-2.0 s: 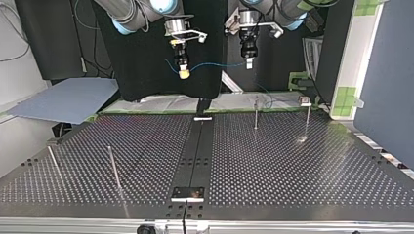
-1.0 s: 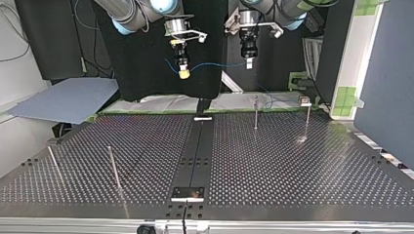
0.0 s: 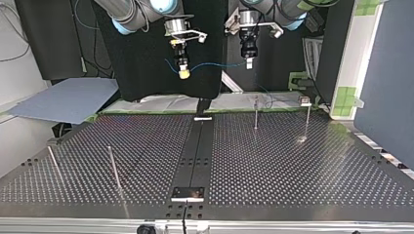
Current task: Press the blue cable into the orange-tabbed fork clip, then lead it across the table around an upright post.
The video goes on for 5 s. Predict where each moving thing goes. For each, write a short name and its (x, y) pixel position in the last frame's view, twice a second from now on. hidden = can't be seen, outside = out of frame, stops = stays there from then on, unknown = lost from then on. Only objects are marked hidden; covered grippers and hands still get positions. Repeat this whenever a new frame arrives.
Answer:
blue cable: (237, 65) (237, 65) (237, 65) (237, 65) (237, 64) (238, 63) (238, 62) (238, 62) (236, 66) (236, 72) (239, 76)
robot's left gripper: (249, 68) (249, 68) (249, 68) (249, 68) (251, 65) (251, 64) (251, 64) (250, 64) (249, 64) (250, 71) (255, 76)
robot's right gripper: (185, 74) (185, 74) (185, 74) (185, 74) (185, 74) (185, 74) (187, 67) (187, 67) (182, 86) stops

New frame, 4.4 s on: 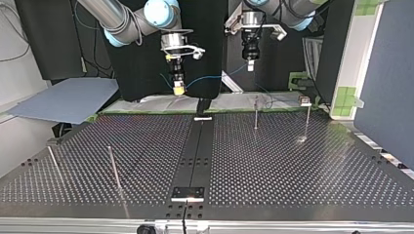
blue cable: (235, 72) (238, 75) (241, 80) (245, 85) (242, 90) (242, 90) (242, 91) (244, 93) (245, 95) (245, 97) (244, 99)
robot's left gripper: (250, 70) (253, 75) (261, 81) (268, 83) (261, 84) (260, 82) (263, 92) (270, 95) (270, 98) (271, 100) (270, 104)
robot's right gripper: (180, 91) (184, 88) (186, 90) (191, 96) (191, 98) (191, 95) (192, 97) (192, 99) (193, 100) (193, 101) (189, 103)

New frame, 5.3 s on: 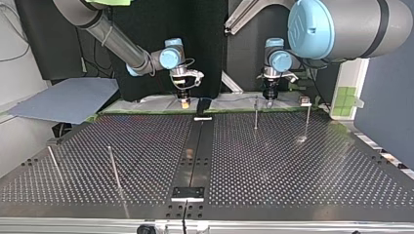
robot's left gripper: (270, 105) (269, 105) (269, 108) (271, 111) (277, 116) (276, 112) (273, 101) (267, 87) (267, 88) (265, 93) (263, 93)
robot's right gripper: (186, 104) (184, 103) (180, 107) (176, 114) stops

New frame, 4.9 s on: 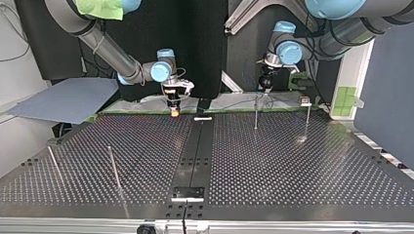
robot's left gripper: (263, 93) (263, 93) (259, 94) (252, 93) (246, 101) (244, 93) (244, 99) (242, 106) (241, 110) (243, 112) (244, 112)

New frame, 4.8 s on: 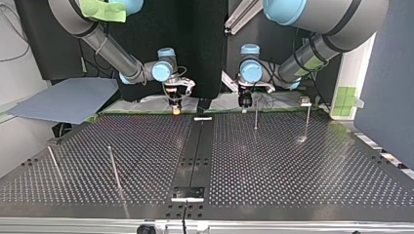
blue cable: (245, 106) (245, 107) (241, 109) (236, 112) (232, 114) (227, 115) (224, 124) (221, 132) (217, 141) (213, 145) (208, 149)
robot's left gripper: (244, 112) (243, 112) (237, 113) (230, 120) (227, 121) (219, 124) (214, 137) (210, 146) (206, 155) (200, 161) (193, 168)
robot's right gripper: (178, 110) (177, 110) (174, 118) (170, 130) (162, 143) (159, 147) (157, 151) (153, 160) (148, 167) (139, 172) (130, 175)

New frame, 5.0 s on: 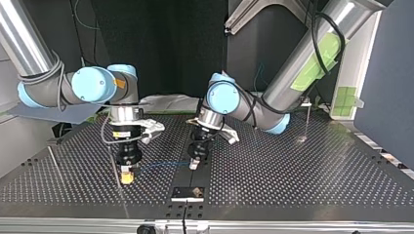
blue cable: (208, 149) (204, 151) (199, 154) (195, 155) (190, 156) (184, 154) (182, 154) (181, 155) (178, 156) stops
robot's left gripper: (193, 168) (184, 170) (183, 169) (178, 170) (170, 171) (168, 163) (169, 162) (170, 163) (171, 163) (173, 164) (176, 163)
robot's right gripper: (130, 175) (122, 177) (111, 177) (103, 177) (95, 177) (87, 175) (84, 166) (94, 157) (102, 151) (103, 148) (104, 147)

